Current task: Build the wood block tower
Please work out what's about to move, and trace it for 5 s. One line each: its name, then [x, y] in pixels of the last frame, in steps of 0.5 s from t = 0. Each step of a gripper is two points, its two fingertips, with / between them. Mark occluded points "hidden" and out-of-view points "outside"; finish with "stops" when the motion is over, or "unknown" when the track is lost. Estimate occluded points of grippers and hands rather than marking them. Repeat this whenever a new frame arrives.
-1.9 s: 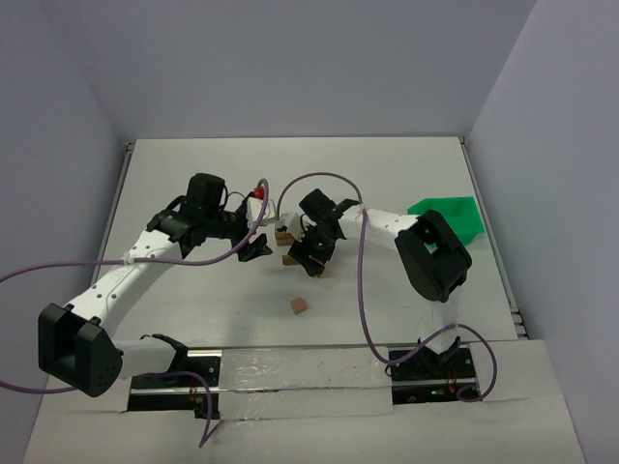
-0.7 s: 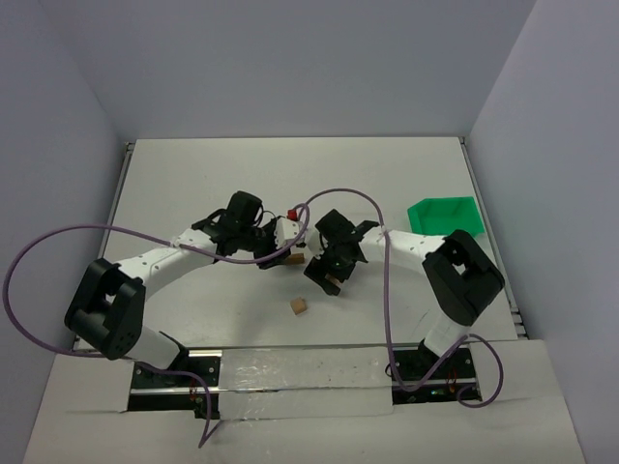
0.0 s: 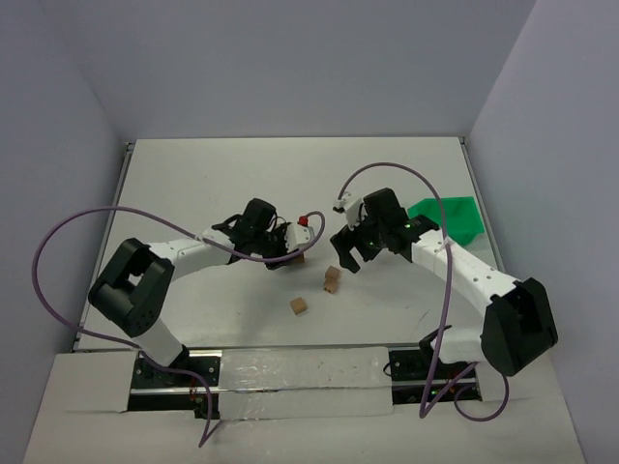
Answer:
long wooden block: [293, 259] [294, 261] [299, 264] [305, 267] [305, 276] hidden hidden hidden hidden hidden hidden
robot's left gripper: [290, 250]/[292, 263] [293, 258]/[293, 263] [295, 264]/[295, 268] [304, 259]/[304, 262] [303, 273]/[303, 275] [305, 275]/[305, 277] [306, 272]/[305, 273] stops
robot's right gripper: [341, 264]/[361, 243] [348, 253]/[369, 231] [353, 248]/[372, 222] [354, 246]/[362, 208] [324, 283]/[317, 251] [314, 287]/[307, 262] [314, 285]/[307, 261] [314, 281]/[309, 261] [314, 278]/[309, 262] [313, 277]/[309, 263] [312, 277]/[307, 255]

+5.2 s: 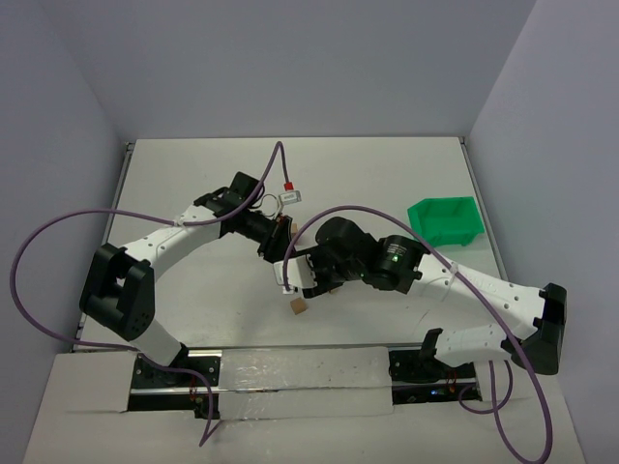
long wooden block: hidden hidden hidden [300, 253] [297, 248] [291, 238] [286, 230] stops
robot's left gripper: [303, 270]/[302, 271] [303, 270]/[302, 271] [303, 270]/[302, 271] [290, 248]/[288, 255] [236, 219]/[246, 231] [219, 200]/[239, 216] [220, 200]/[240, 214] [225, 198]/[245, 213] stops
robot's right gripper: [311, 277]/[307, 259] [309, 278]/[304, 258] [309, 277]/[305, 263] [308, 272]/[304, 259] [297, 239]/[297, 227] [290, 238]/[289, 227] [290, 234]/[290, 224] [289, 231]/[290, 221] stops

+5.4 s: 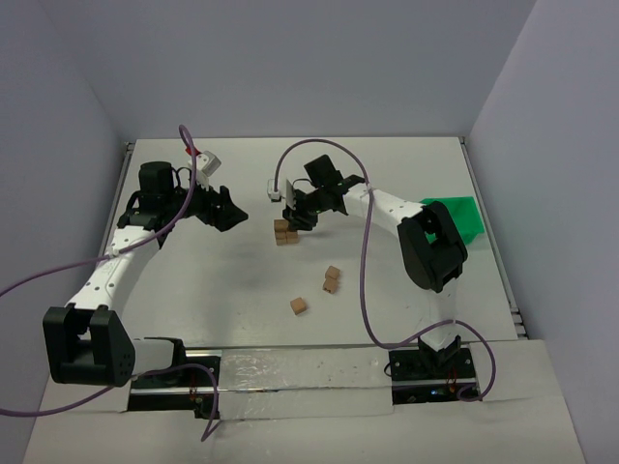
small wooden cube: [299, 305] [299, 305] [299, 305] [299, 305] [299, 305] [299, 305] [297, 303] [290, 276] [282, 221] stops
robot's left gripper: [228, 200]/[247, 214] [228, 200]/[248, 214] [228, 199]/[247, 213] [228, 196]/[246, 213] [286, 272]/[292, 297] [295, 295]/[301, 319] [296, 300]/[299, 307] [288, 253]/[289, 262] [285, 218]/[285, 226] stops
robot's right gripper: [289, 229]/[289, 219] [289, 230]/[289, 218] [288, 236]/[289, 211] [301, 223]/[304, 191] [353, 249]/[368, 227] [382, 230]/[405, 216] [381, 230]/[404, 216] [379, 227]/[401, 213] [375, 222]/[396, 210] stops

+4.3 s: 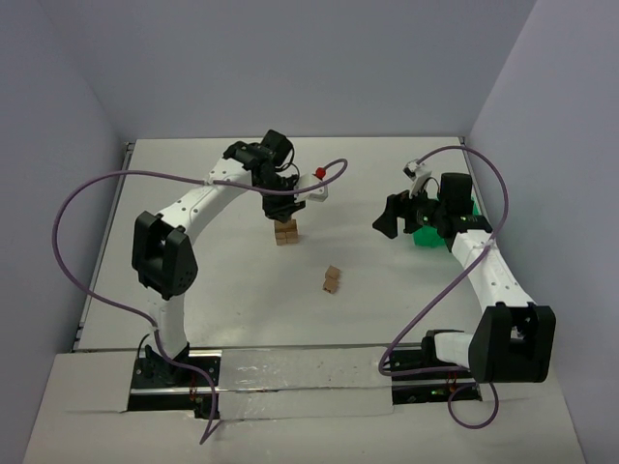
robot's left gripper: [286, 214]/[286, 222] [283, 219]/[284, 226] [285, 215]/[285, 222] [285, 216]/[285, 224] [284, 212]/[285, 228] [287, 192]/[290, 214] [262, 197]/[264, 223] [259, 216]/[261, 240] stops
robot's right gripper: [374, 223]/[395, 213] [373, 220]/[394, 209] [373, 220]/[394, 209] [373, 220]/[394, 209] [372, 220]/[394, 210] [362, 229]/[382, 214] [347, 269]/[344, 240] [340, 278]/[328, 261] [338, 274]/[325, 260] [338, 276]/[326, 265] [337, 276]/[328, 268]

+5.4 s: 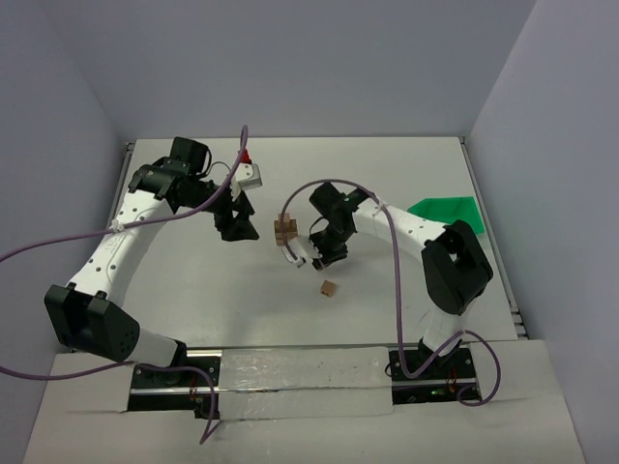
small wooden cube: [324, 264] [299, 222] [292, 210] [291, 211] [287, 213] [285, 214] [284, 214] [283, 214] [283, 214] [283, 214] hidden
robot's left gripper: [254, 213]/[258, 236] [225, 197]/[236, 218] [224, 196]/[236, 217] [218, 193]/[231, 212] [218, 193]/[231, 212] [218, 192]/[231, 212] [219, 193]/[231, 212] [219, 193]/[231, 212] [217, 192]/[230, 212] [257, 217]/[265, 246] [326, 274]/[321, 294]
robot's right gripper: [325, 266]/[319, 256] [301, 221]/[300, 210] [295, 212]/[296, 201] [292, 215]/[293, 205] [289, 217]/[290, 207] [286, 219]/[287, 209] [286, 219]/[287, 209] [284, 225]/[286, 205] [284, 220]/[289, 189] [349, 212]/[367, 187] [377, 226]/[399, 209]

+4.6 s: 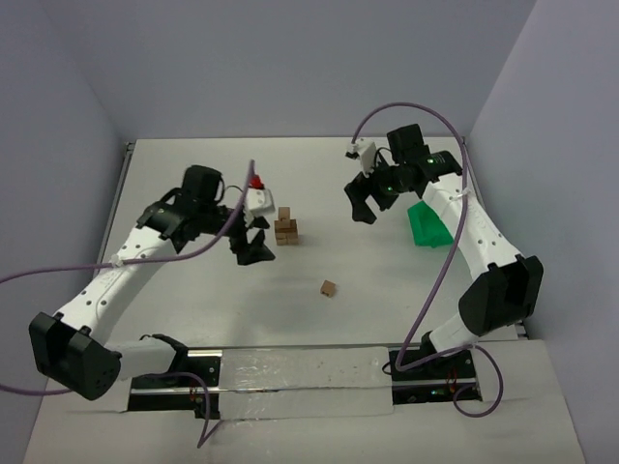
small wooden cube: [328, 288] [328, 288] [328, 288] [327, 289] [325, 286] [298, 223] [271, 197] [275, 203] [280, 205] stops
robot's left gripper: [270, 228]/[275, 256] [331, 274]/[326, 293] [332, 275]/[327, 292] [331, 280]/[326, 296] [326, 285]/[323, 294] [295, 214]/[295, 224] [268, 193]/[271, 202] [273, 200]/[275, 209] [278, 203]/[279, 212] stops
robot's right gripper: [353, 218]/[372, 195] [378, 228]/[401, 211] [380, 229]/[403, 212] [379, 228]/[402, 211] [377, 227]/[400, 211] [375, 225]/[398, 210] [374, 227]/[396, 212] stops

